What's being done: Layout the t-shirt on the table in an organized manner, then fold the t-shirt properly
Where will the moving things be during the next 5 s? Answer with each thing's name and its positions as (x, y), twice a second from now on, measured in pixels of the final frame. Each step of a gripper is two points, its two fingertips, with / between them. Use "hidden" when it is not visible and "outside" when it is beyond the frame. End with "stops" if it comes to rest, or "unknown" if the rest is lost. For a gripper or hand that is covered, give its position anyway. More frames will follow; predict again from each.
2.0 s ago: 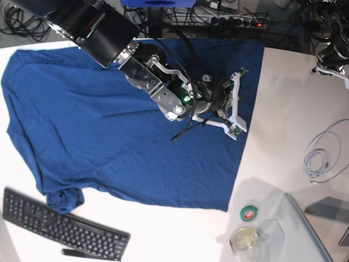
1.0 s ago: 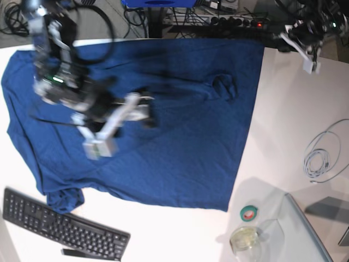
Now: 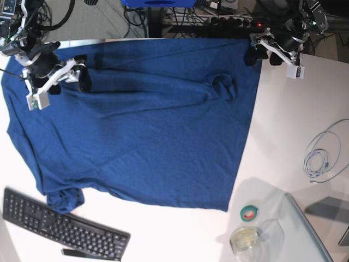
blue t-shirt: (134, 121) (134, 121) (134, 121) (134, 121) (134, 121) (135, 122) (138, 124) (138, 128) stops
robot's left gripper: (270, 62)/(248, 62) (268, 61)/(248, 61) (256, 57)/(255, 57) (258, 57)/(257, 58) (260, 63)/(260, 63) (263, 66)/(262, 66) (272, 70)/(272, 70) (269, 85)/(268, 85) (267, 91)/(266, 91) (267, 88)/(266, 88) (266, 74)/(265, 74)
robot's right gripper: (85, 94)/(60, 95) (22, 101)/(3, 89) (11, 73)/outside (17, 73)/(5, 57) (20, 75)/(14, 68) (12, 74)/(12, 74) (11, 86)/(11, 85) (20, 103)/(20, 102) (17, 99)/(17, 98) (12, 97)/(12, 97) (7, 103)/(7, 103)

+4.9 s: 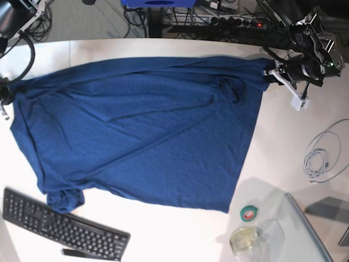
robot's left gripper: (266, 77)/(265, 77) (266, 72)/(265, 72) (279, 58)/(265, 60) (284, 38)/(264, 41) (256, 33)/(237, 36) (268, 42)/(247, 44) (276, 49)/(256, 53) (273, 45)/(253, 49) (279, 59)/(258, 62) (268, 58)/(247, 60) (262, 53)/(242, 55)
robot's right gripper: (7, 103)/(7, 103) (8, 100)/(8, 99) (9, 97)/(9, 97) (10, 98)/(10, 98) (10, 94)/(10, 94) stops

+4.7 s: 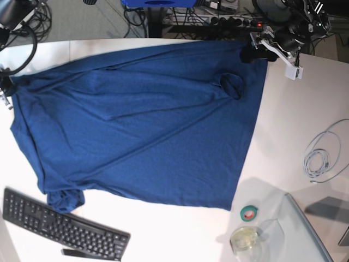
blue t-shirt: (141, 123) (140, 123) (139, 122) (139, 122) (139, 126) (135, 132) (133, 134) stops
robot's left gripper: (263, 55)/(243, 57) (259, 53)/(239, 56) (251, 49)/(242, 50) (252, 44)/(251, 44) (263, 60)/(263, 60) (266, 77)/(265, 77) (251, 101)/(250, 101) (248, 101)/(247, 101) (248, 101)/(247, 101) (256, 113)/(237, 114) (266, 75)/(249, 77)
robot's right gripper: (9, 95)/(9, 95) (9, 95)/(9, 95) (9, 96)/(9, 95) (11, 95)/(11, 95) (9, 102)/(9, 101) (8, 112)/(7, 111) (7, 109)/(7, 109) (8, 105)/(8, 105) (9, 108)/(7, 103) (4, 117)/outside (9, 103)/outside

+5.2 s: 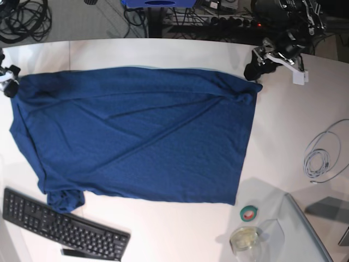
blue t-shirt: (132, 134) (132, 134) (132, 134) (132, 134) (132, 133) (132, 133) (133, 133) (135, 130) (136, 126) (138, 121) (139, 118)
robot's left gripper: (263, 72)/(248, 78) (248, 82)/(235, 87) (249, 81)/(241, 85) (244, 80)/(244, 80) (245, 80)/(245, 81) (246, 80)/(246, 80) (251, 85)/(251, 85) (261, 94)/(260, 94) (259, 78)/(258, 78) (260, 71)/(259, 71) (265, 67)/(265, 67)
robot's right gripper: (9, 99)/outside (9, 99)/outside (13, 93)/(2, 85) (24, 87)/(15, 77) (21, 93)/(15, 82) (18, 98)/(15, 86) (18, 96)/(17, 95) (6, 105)/(6, 104) (18, 82)/(17, 81) (21, 75)/(21, 74) (20, 74)/(19, 73)

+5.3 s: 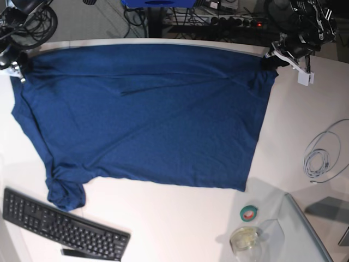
blue t-shirt: (140, 117) (139, 116) (139, 116) (139, 116) (139, 116) (139, 116) (139, 116) (139, 116) (139, 116) (137, 116) (133, 117)
robot's left gripper: (264, 67)/(264, 67) (276, 63)/(256, 68) (317, 66)/(298, 74) (273, 106)/(273, 106) (247, 112)/(247, 112) (240, 101)/(240, 101) stops
robot's right gripper: (24, 73)/(23, 72) (22, 86)/(16, 70) outside (20, 145)/(19, 144) (29, 155)/(26, 154) (28, 144)/(28, 144) (18, 145)/(18, 144) (27, 154)/(27, 154) (31, 149)/(30, 149) (20, 143)/(20, 143) (17, 147)/(17, 147)

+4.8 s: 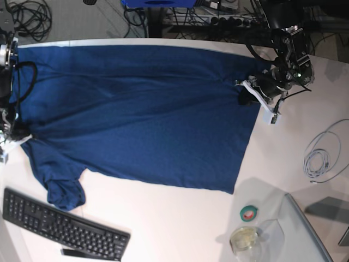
robot's left gripper: (241, 100)/(241, 100) (242, 117)/(242, 117) (212, 134)/(212, 134) (228, 124)/(228, 124) (230, 123)/(230, 123) (238, 121)/(238, 121) (246, 110)/(246, 110) (257, 105)/(256, 105) (276, 107)/(276, 107) (281, 112)/(281, 112) (281, 111)/(281, 111)
robot's right gripper: (15, 141)/(15, 141) (21, 153)/(20, 153) (27, 143)/(27, 143) (21, 138)/(20, 138) (13, 138)/(12, 138) (37, 145)/(36, 145) (39, 139)/(39, 139) (28, 156)/(22, 154) (36, 161)/(25, 158) (42, 159)/(31, 157) (41, 154)/(34, 153)

